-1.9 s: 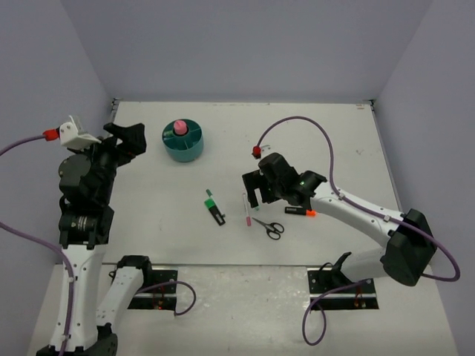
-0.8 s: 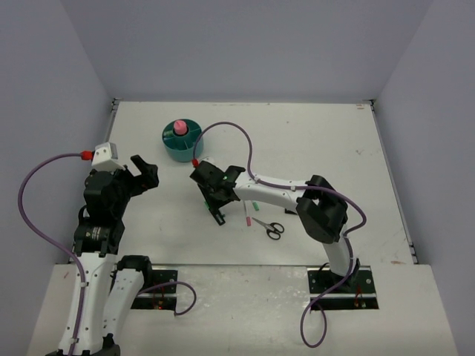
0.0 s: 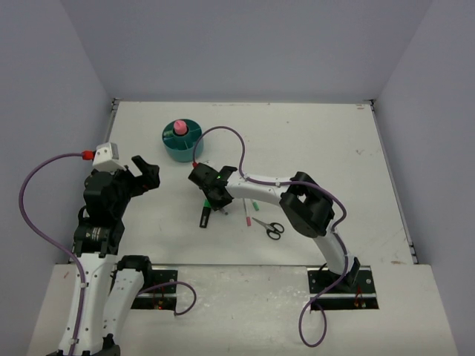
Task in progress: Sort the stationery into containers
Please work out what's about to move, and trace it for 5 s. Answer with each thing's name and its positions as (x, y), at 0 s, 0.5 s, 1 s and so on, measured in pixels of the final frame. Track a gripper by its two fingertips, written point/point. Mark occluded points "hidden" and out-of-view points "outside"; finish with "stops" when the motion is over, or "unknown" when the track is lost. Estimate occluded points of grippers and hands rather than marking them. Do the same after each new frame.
white pen with dark green cap: (217, 202) (227, 192) (229, 189) (228, 189) hidden hidden hidden hidden (184, 124) stops
robot's left gripper: (131, 174)/(157, 167) (150, 170)/(172, 167) (215, 179)/(223, 183) (228, 179)/(232, 181) (227, 146)/(228, 146) (193, 95)/(195, 94) (186, 100)/(187, 99) (177, 111)/(194, 107) (164, 92)/(189, 82) (149, 143)/(174, 138) (167, 158)/(190, 156)
robot's right gripper: (219, 207)/(222, 205) (231, 201)/(231, 201) (235, 194)/(236, 194) (231, 194)/(231, 194) (228, 195)/(250, 182) (255, 184)/(280, 178) (255, 184)/(280, 178) (253, 186)/(278, 180) (251, 194)/(263, 191) (252, 201)/(259, 199) (256, 199)/(256, 199)

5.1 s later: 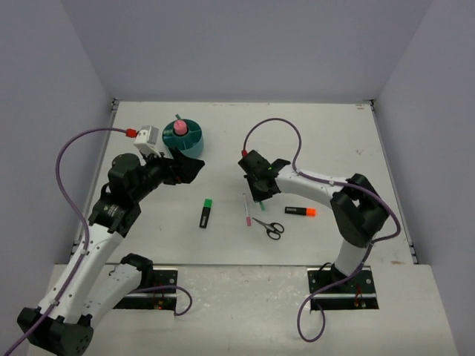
white pen with light green cap: (255, 194) (249, 197) (246, 197) (244, 189) (211, 128) (196, 121) (187, 119) (184, 124) stops
robot's left gripper: (182, 161)/(203, 162) (238, 173)/(246, 179) (251, 180)/(252, 181) (250, 159)/(251, 160) (196, 104)/(199, 103) (186, 97)/(188, 96) (184, 100)/(191, 99) (172, 100)/(196, 93) (156, 117)/(180, 110) (160, 151)/(185, 146) (165, 157)/(189, 154)
robot's right gripper: (259, 199)/(259, 199) (249, 203)/(249, 203) (247, 202)/(247, 202) (242, 199)/(259, 185) (264, 184)/(289, 177) (262, 188)/(287, 181) (260, 190)/(284, 182) (249, 200)/(271, 192) (248, 203)/(255, 200) (244, 213)/(249, 211) (243, 209)/(250, 208)

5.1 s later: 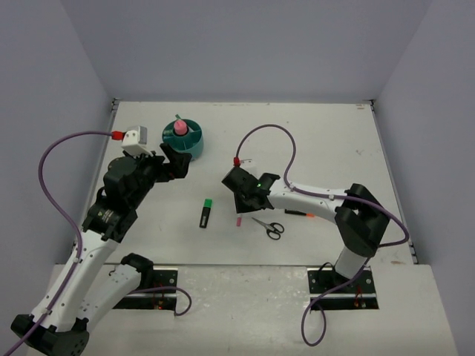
white pen with pink cap: (240, 210) (241, 210) (243, 211) (249, 188) (249, 194) (239, 169) (223, 129) hidden (187, 119) (184, 119) (180, 123)
robot's left gripper: (165, 157)/(190, 154) (167, 159)/(191, 158) (188, 165)/(209, 167) (238, 185)/(246, 191) (252, 188)/(255, 191) (258, 166)/(259, 166) (197, 101)/(199, 100) (180, 107)/(182, 106) (182, 103)/(183, 102) (177, 99)/(178, 98) (170, 114)/(184, 107)
robot's right gripper: (241, 208)/(248, 207) (238, 214)/(242, 213) (242, 215)/(244, 214) (250, 194)/(251, 193) (250, 199)/(251, 198) (246, 202)/(266, 189) (264, 192)/(289, 187) (262, 195)/(286, 189) (260, 197)/(284, 191) (258, 199)/(282, 192) (258, 201)/(281, 194)

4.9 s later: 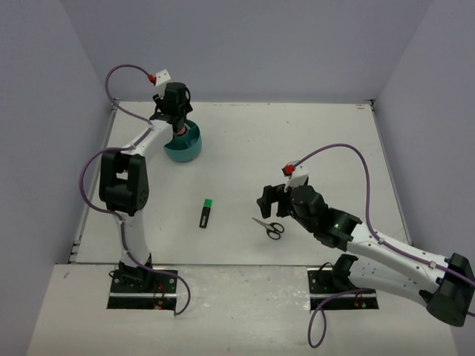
black highlighter with green cap: (206, 213) (206, 213) (206, 213) (206, 213) (206, 213) (210, 214) hidden (238, 205) (237, 202) (218, 166) hidden
robot's left gripper: (171, 108)/(183, 103) (146, 86)/(169, 70) (137, 161)/(163, 155) (129, 178)/(156, 172) (132, 177)/(159, 172) (132, 177)/(159, 172) (149, 175)/(174, 173) (216, 191)/(226, 193) (236, 192)/(239, 193) (224, 159)/(226, 158) (191, 114)/(194, 113)
robot's right gripper: (258, 200)/(281, 193) (261, 200)/(285, 195) (248, 204)/(272, 198) (199, 206)/(223, 205) (200, 213)/(215, 212) (207, 217)/(214, 216) (224, 223)/(230, 221) (235, 210)/(240, 207) (235, 211)/(240, 207) (243, 207)/(268, 197) (261, 210)/(287, 203)

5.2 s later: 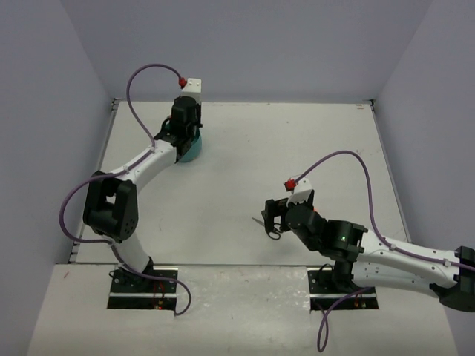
black highlighter with orange cap: (300, 211) hidden (300, 211) (300, 211) (300, 211) (300, 212) (301, 212) (291, 189) (246, 197) (245, 198) (229, 177)
robot's left gripper: (190, 110)/(193, 110) (190, 112)/(197, 113) (182, 108)/(208, 108) (188, 149)/(212, 152) (178, 167)/(202, 173) (180, 177)/(204, 184) (179, 177)/(203, 184) (184, 175)/(207, 180) (219, 172)/(233, 177) (238, 182)/(243, 184) (237, 172)/(239, 172)
robot's right gripper: (262, 212)/(288, 205) (263, 210)/(289, 204) (281, 197)/(306, 199) (290, 182)/(313, 194) (297, 197)/(302, 216) (299, 201)/(303, 219) (298, 210)/(299, 216) (287, 188)/(291, 193) (243, 200)/(248, 196) (240, 200)/(245, 195) (237, 202)/(260, 184)

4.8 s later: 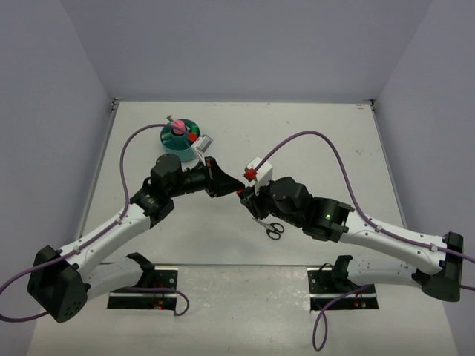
black highlighter with orange cap: (244, 198) (207, 144) hidden hidden hidden hidden hidden (193, 141) stops
black-handled scissors: (269, 228) (269, 228) (269, 228) (269, 228) (269, 228) (269, 228) (269, 228) (269, 228) (269, 228) (262, 224) (254, 220)
robot's left gripper: (244, 185)/(245, 186) (214, 136)/(216, 135) (190, 107)/(193, 107) (189, 113)/(192, 113) (191, 126)/(193, 126) (189, 137)/(197, 136) (194, 121)/(213, 118) (165, 151)/(192, 149) (165, 177)/(192, 179) (165, 176)/(191, 179) (170, 178)/(195, 181)
robot's right gripper: (241, 200)/(246, 195) (258, 193)/(284, 184) (271, 193)/(298, 187) (272, 192)/(298, 187) (271, 193)/(298, 188) (270, 193)/(296, 188) (263, 202)/(288, 194) (265, 230)/(281, 224) (267, 238)/(273, 235) (264, 237)/(270, 234) (261, 236)/(261, 236)

